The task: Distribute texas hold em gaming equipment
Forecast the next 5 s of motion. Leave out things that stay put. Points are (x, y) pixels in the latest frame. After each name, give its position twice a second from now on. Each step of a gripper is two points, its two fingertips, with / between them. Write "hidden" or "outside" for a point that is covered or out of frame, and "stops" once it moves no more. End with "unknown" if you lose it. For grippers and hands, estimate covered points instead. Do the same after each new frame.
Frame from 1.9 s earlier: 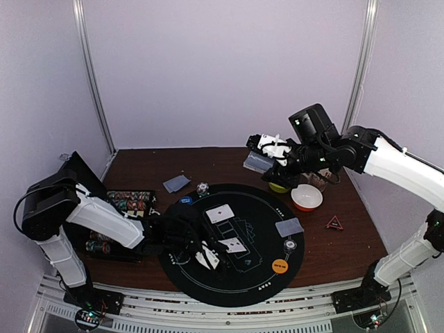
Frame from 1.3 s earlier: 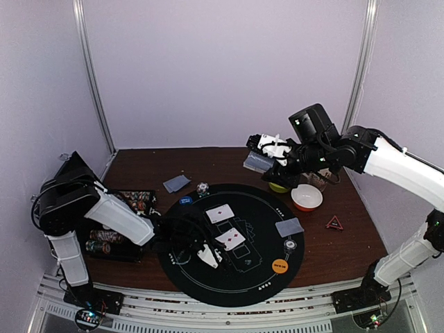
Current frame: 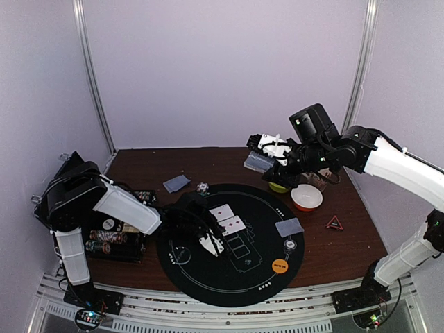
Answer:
five of spades card: (258, 162) (258, 162) (259, 160) (259, 160) (256, 163) (245, 170) (239, 173) (238, 172) (236, 170) (235, 169) (227, 169)
deck of blue-backed cards: (258, 163) (258, 163) (259, 162) (259, 162) (256, 164) (245, 171) (239, 175) (239, 174) (239, 174) (239, 174) (243, 172)
robot's left gripper: (223, 230)/(221, 233) (220, 229)/(217, 233) (220, 227)/(214, 236) (216, 179)/(220, 202) (220, 141)/(230, 146) (232, 158)/(240, 162) (233, 162)/(240, 166) (229, 160)/(236, 164) (229, 157)/(232, 160) (227, 157)/(229, 159) (227, 159)/(227, 159)
robot's right gripper: (263, 177)/(269, 162) (263, 177)/(269, 162) (264, 176)/(270, 161) (264, 177)/(269, 162) (260, 179)/(266, 164) (248, 185)/(253, 170) (243, 188)/(247, 173) (244, 187)/(249, 171) stops

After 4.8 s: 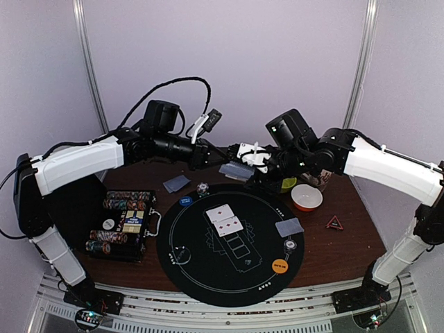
five of spades card: (235, 169) (215, 168) (203, 173) (226, 208) (245, 234) (240, 242) stops
blue-backed playing card: hidden hidden (260, 162) (265, 157) (268, 153) (268, 153) (268, 153) (268, 153) (268, 154) (268, 154) (260, 160)
deck of blue-backed cards: (239, 174) (250, 168) (260, 163) (265, 158) (268, 154) (268, 154) (268, 154) (268, 154) (268, 154) (268, 155) (260, 162)
robot's left gripper: (228, 160)/(228, 160) (219, 148)/(219, 148) (186, 174)/(186, 174) (221, 231)/(221, 231) (239, 235)/(239, 236) (233, 253)/(232, 253) (233, 252)/(233, 252) (231, 248)/(231, 248) (232, 244)/(228, 249) (229, 236)/(225, 245) (213, 133)/(226, 146)
robot's right gripper: (245, 187)/(249, 171) (253, 184)/(258, 169) (265, 175)/(272, 162) (270, 169)/(278, 157) (271, 169)/(279, 156) (272, 169)/(279, 156) (271, 169)/(279, 156) (272, 170)/(279, 157) (271, 170)/(279, 157) (271, 171)/(278, 158) (265, 175)/(271, 162)

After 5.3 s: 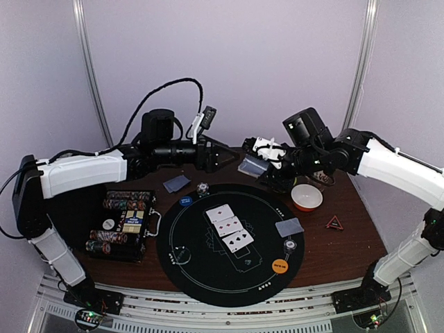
blue-backed playing card: (253, 166) (238, 178) (238, 177) (236, 176) (236, 176) (235, 174) (221, 194) (231, 230) (245, 254) (246, 255) (249, 254)
blue-backed playing card: hidden hidden hidden hidden hidden hidden (268, 157) (272, 153) (277, 149) stops
deck of blue-backed cards: (253, 167) (238, 179) (238, 179) (238, 179) (238, 179) (242, 177) (261, 163) (272, 153) (277, 149) stops
robot's left gripper: (227, 148)/(238, 156) (231, 165)/(239, 170) (228, 165)/(235, 169) (225, 158)/(232, 164) (227, 163)/(228, 164) (224, 158)/(224, 158) (198, 156)/(198, 156) (213, 225)/(213, 225) (229, 255)/(229, 255) (233, 254)/(233, 254) (236, 255)/(236, 255)
robot's right gripper: (257, 182)/(263, 168) (243, 192)/(248, 177) (244, 191)/(249, 175) (244, 191)/(249, 175) (244, 191)/(249, 175) (249, 188)/(255, 173) (267, 176)/(275, 163) (275, 165)/(284, 154) (279, 164)/(288, 153) stops

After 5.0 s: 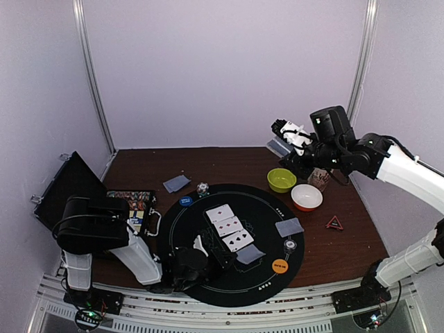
blue-backed playing card: (280, 147) (281, 146) (282, 146) (265, 164) (244, 188) (234, 199) (229, 201) (228, 201) (225, 200) stops
deck of blue-backed cards: (280, 148) (281, 147) (282, 146) (265, 166) (244, 190) (234, 200) (229, 203) stops
robot's left gripper: (236, 255)/(236, 255) (238, 255)/(239, 254) (228, 256)/(235, 251) (217, 205)/(234, 206) (207, 174)/(225, 180) (211, 186)/(228, 195) (209, 186)/(221, 192) (206, 185)/(217, 193) (212, 182)/(217, 185) (214, 185)/(214, 185) (212, 184)/(212, 184)
robot's right gripper: (280, 162)/(290, 150) (281, 161)/(291, 150) (282, 162)/(291, 150) (273, 171)/(281, 157) (247, 204)/(251, 186) (237, 210)/(239, 192) (235, 213)/(236, 194) (235, 213)/(236, 194) (235, 211)/(237, 193) stops

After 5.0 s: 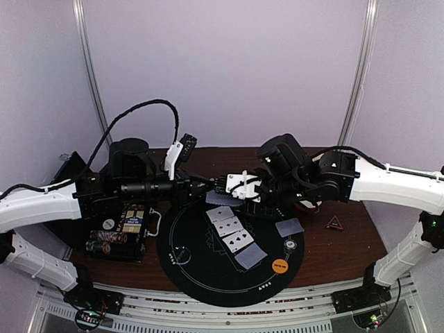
blue-backed playing card: (224, 197) (224, 195) (226, 196) (226, 196) (218, 189) (217, 209) (250, 264) (257, 272) (262, 274) (265, 273) (266, 275)
deck of blue-backed cards: (230, 201) (231, 199) (231, 198) (231, 198) (234, 195) (244, 182) (253, 169) (256, 169) stops
robot's left gripper: (212, 184)/(212, 184) (210, 184)/(210, 184) (215, 189)/(218, 191) (216, 189)/(216, 189) (203, 180)/(203, 180) (187, 214)/(187, 214) (236, 264)/(236, 264) (252, 276)/(252, 276) (249, 275)/(249, 275) (253, 274)/(254, 274) (251, 277)/(254, 272)
robot's right gripper: (237, 208)/(239, 190) (238, 207)/(240, 188) (237, 208)/(239, 190) (237, 208)/(239, 190) (241, 205)/(244, 187) (252, 186)/(258, 171) (257, 179)/(265, 165) (263, 181)/(271, 166) stops

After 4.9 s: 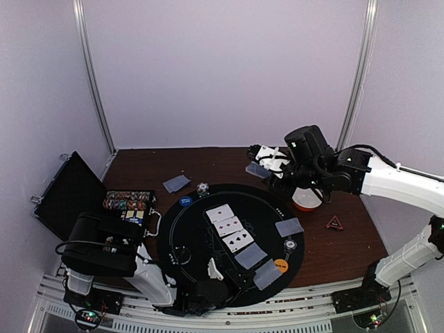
deck of blue-backed cards: (259, 169) (259, 169) (274, 161) (294, 164) (310, 173) hidden hidden (321, 241) stops
robot's left gripper: (252, 276)/(254, 273) (240, 277)/(246, 271) (213, 233)/(223, 229) (125, 162)/(147, 154) (100, 141)/(126, 134) (102, 141)/(128, 136) (98, 139)/(124, 134) (94, 136)/(120, 131) (92, 136)/(118, 131) (83, 161)/(107, 156) (86, 175)/(111, 173)
robot's right gripper: (264, 181)/(271, 166) (264, 180)/(272, 166) (268, 176)/(277, 162) (300, 173)/(312, 165) (313, 208)/(326, 205) (318, 232)/(331, 231) (315, 245)/(327, 246) (308, 245)/(331, 246) (302, 202)/(330, 204) (336, 143)/(360, 149) (334, 186)/(355, 190)

